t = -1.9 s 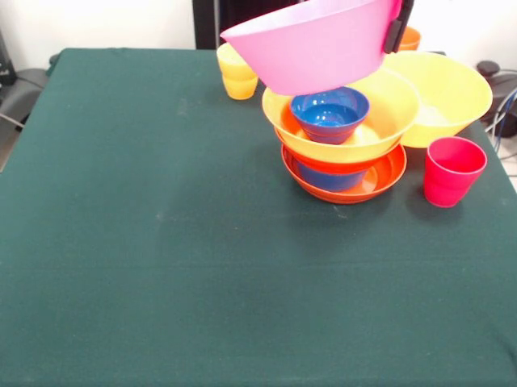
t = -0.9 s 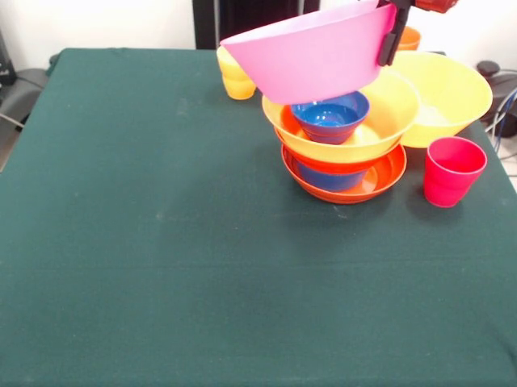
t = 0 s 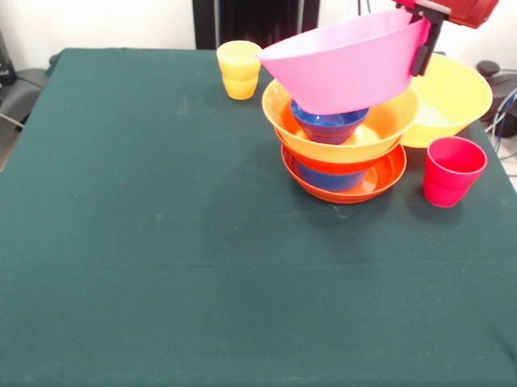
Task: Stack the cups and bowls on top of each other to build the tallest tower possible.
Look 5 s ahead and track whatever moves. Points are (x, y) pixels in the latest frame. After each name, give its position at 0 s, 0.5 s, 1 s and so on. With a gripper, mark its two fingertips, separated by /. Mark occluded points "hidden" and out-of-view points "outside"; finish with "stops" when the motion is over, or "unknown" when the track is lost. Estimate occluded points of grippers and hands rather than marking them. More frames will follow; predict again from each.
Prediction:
pink bowl: (345, 60) (355, 59) (351, 56) (341, 56) (329, 62) (325, 71) (330, 74) (336, 75) (327, 73) (324, 74) (325, 77)
gripper: (421, 73)/(421, 73) (426, 70)/(426, 70) (415, 68)/(415, 68) (399, 73)/(399, 73) (387, 84)/(387, 84) (387, 92)/(387, 92) (393, 93)/(393, 93) (394, 95)/(394, 95) (380, 95)/(380, 95) (378, 99)/(378, 99) (380, 105)/(380, 105)

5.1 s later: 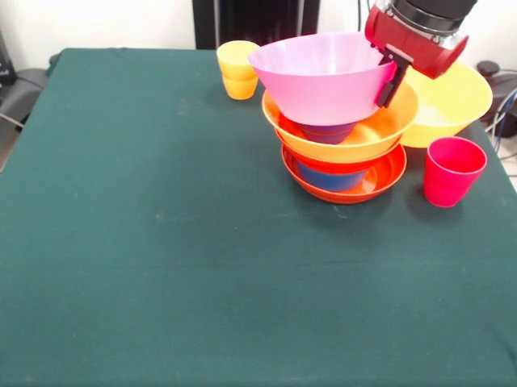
gripper: (379, 103)/(379, 103) (380, 105)/(380, 105) (383, 109)/(383, 109) (409, 123)/(381, 105) (419, 124)/(390, 106) (413, 119)/(385, 101) (422, 99)/(390, 81) (448, 50)/(412, 34) (472, 2)/outside outside outside

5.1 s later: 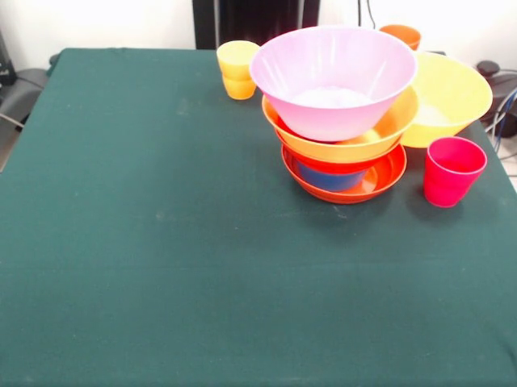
gripper: outside outside/(498, 9) outside/(494, 29) outside/(489, 51) (500, 97)/(466, 80) (478, 123)/(448, 106) (472, 133)/(443, 116) (474, 132)/(446, 115) (482, 121)/(458, 104) (478, 112)/(456, 94) (479, 109)/(460, 90)

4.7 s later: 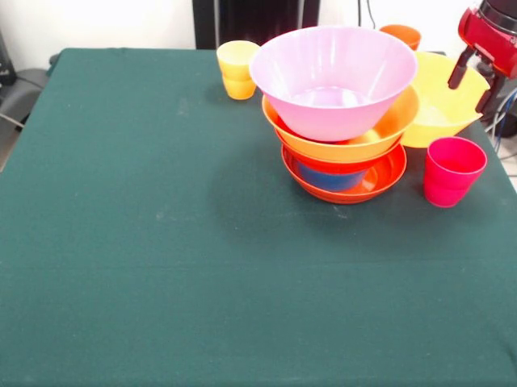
gripper: (479, 109)/(458, 91) (478, 109)/(460, 90) (477, 120)/(460, 102) (480, 131)/(462, 113) (476, 132)/(460, 114) (472, 135)/(457, 116) (467, 148)/(452, 130) (459, 156)/(446, 137) (459, 156)/(446, 137) (459, 155)/(446, 137) (456, 137)/(452, 133)

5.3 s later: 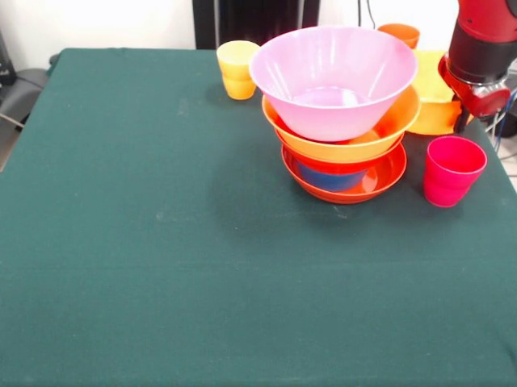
yellow bowl: (424, 90) (421, 86) (419, 83) (433, 73) (455, 44) (478, 17) (490, 6) (494, 1) (476, 0) (459, 0) (441, 0)
gripper: (455, 129)/(453, 126) (458, 112)/(458, 112) (461, 104)/(461, 104) (479, 92)/(479, 92) (509, 53)/(509, 53) outside outside outside outside outside outside

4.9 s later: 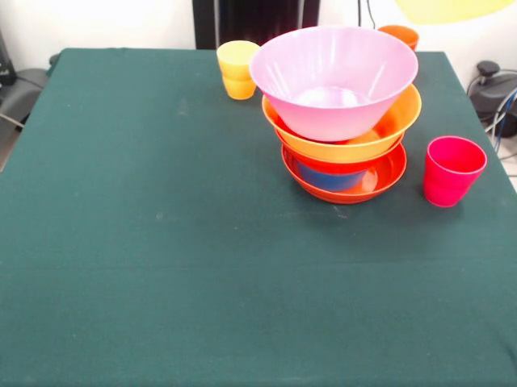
yellow bowl: (448, 0) (414, 0) (391, 0) (378, 0) (374, 0) (373, 0) (367, 0) (355, 0) (346, 0) (329, 0) (326, 0)
gripper: outside outside outside outside outside outside outside outside (390, 2)/(390, 2) outside outside

